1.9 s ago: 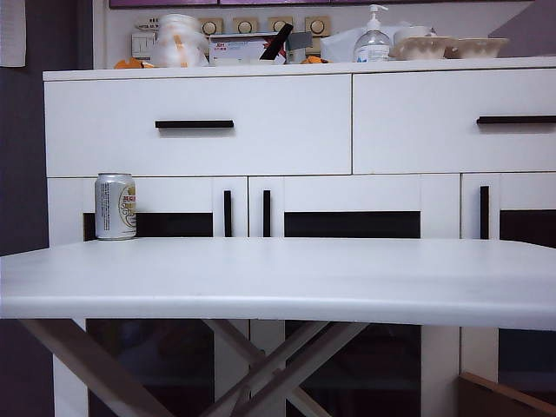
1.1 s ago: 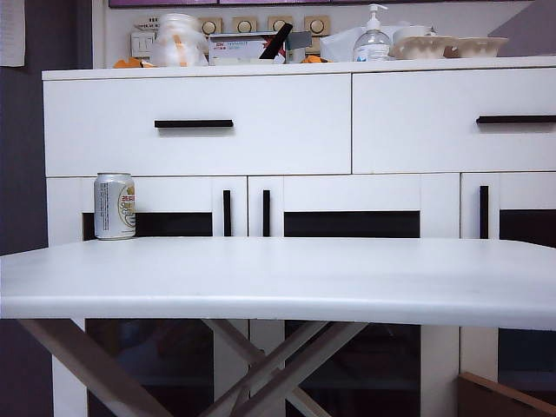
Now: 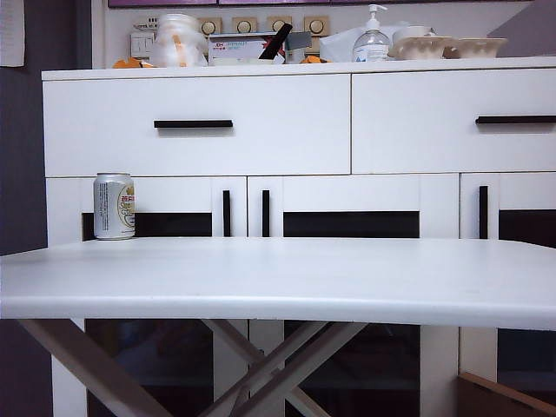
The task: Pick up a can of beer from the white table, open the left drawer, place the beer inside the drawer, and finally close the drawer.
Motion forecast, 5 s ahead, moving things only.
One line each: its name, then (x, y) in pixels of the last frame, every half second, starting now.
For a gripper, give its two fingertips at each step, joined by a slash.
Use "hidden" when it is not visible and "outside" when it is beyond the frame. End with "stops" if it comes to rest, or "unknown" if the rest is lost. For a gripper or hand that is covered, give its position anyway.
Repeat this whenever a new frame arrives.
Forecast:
silver beer can: (116, 206) (116, 206) (116, 206) (116, 206) (116, 206) (116, 206) (119, 205) (120, 205) (123, 205) (134, 201) (177, 150)
left gripper: outside outside (62, 50)/(7, 43) (94, 91)/(39, 95) (125, 148)/(69, 160) (145, 172)/(91, 186) (151, 190)/(99, 202) (152, 206)/(102, 217) (154, 206)/(104, 217) (154, 202)/(118, 211) (195, 151)/(163, 162)

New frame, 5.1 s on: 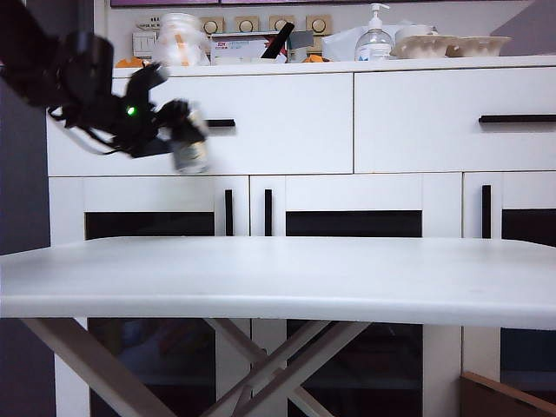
silver beer can: (187, 138) (286, 111) (373, 118) (401, 174) (428, 198) (429, 206) stops
left gripper: (205, 139)/(174, 150) (301, 107)/(273, 127) (389, 112)/(360, 137) (420, 169)/(389, 191) (449, 196)/(410, 211) (435, 187)/(397, 213) (380, 125)/(343, 131) outside outside outside outside
right gripper: outside outside outside outside outside outside outside outside (389, 57)/(453, 70) (376, 109)/(437, 116) (378, 153)/(444, 156)

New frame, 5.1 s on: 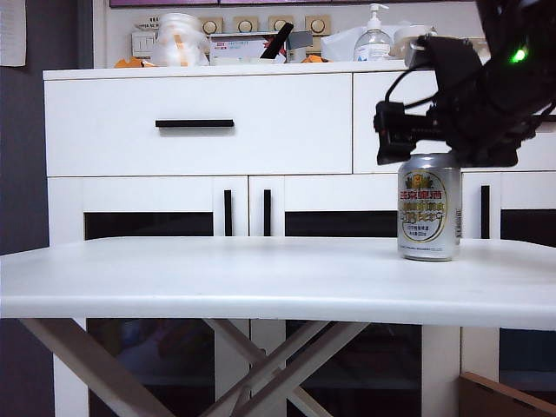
silver beer can: (429, 207) (427, 207) (426, 207) (432, 163) (464, 42) (490, 4) hidden hidden hidden hidden hidden
left gripper: outside outside outside outside outside outside outside (184, 14)/(178, 29) (168, 83)/(166, 103) (179, 77)/(182, 125) (191, 102)/(192, 149)
right gripper: (379, 163)/(446, 165) (377, 197)/(449, 197) (381, 213)/(448, 211) (391, 167)/(453, 168) (400, 71)/(469, 78) outside outside outside outside outside outside

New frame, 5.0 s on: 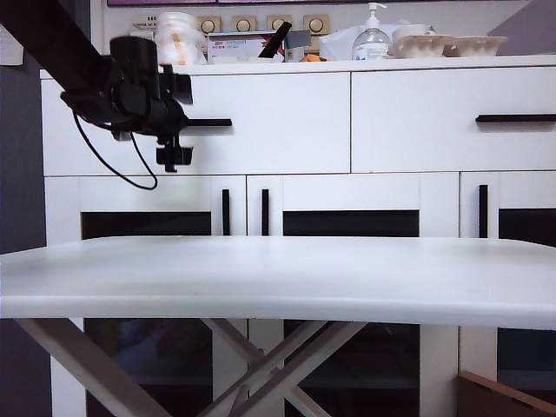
white drawer with black handle: (198, 125) (198, 125) (198, 125) (198, 125) (198, 125) (198, 125) (198, 123) (193, 121) (187, 115) (184, 106) (182, 96)
left gripper: (192, 103)/(193, 149) (192, 99)/(192, 143) (197, 104)/(196, 136) (199, 119)/(199, 127) (200, 120)/(200, 128) (197, 119)/(197, 127) (197, 118)/(197, 127) (191, 116)/(191, 125) (180, 109)/(179, 118) (166, 98)/(164, 108) (146, 87)/(144, 98)

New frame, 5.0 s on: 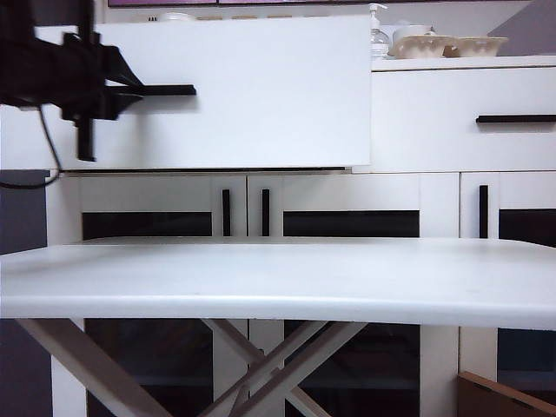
white drawer with black handle: (182, 96) (180, 88) (178, 84) (177, 83) stops
left gripper: (145, 87)/(143, 97) (128, 75)/(126, 87) (113, 66)/(112, 80) (101, 47)/(102, 75) (97, 0)/(102, 75) (93, 0)/(97, 73) (94, 8)/(89, 80) (110, 28)/(91, 108) outside outside outside

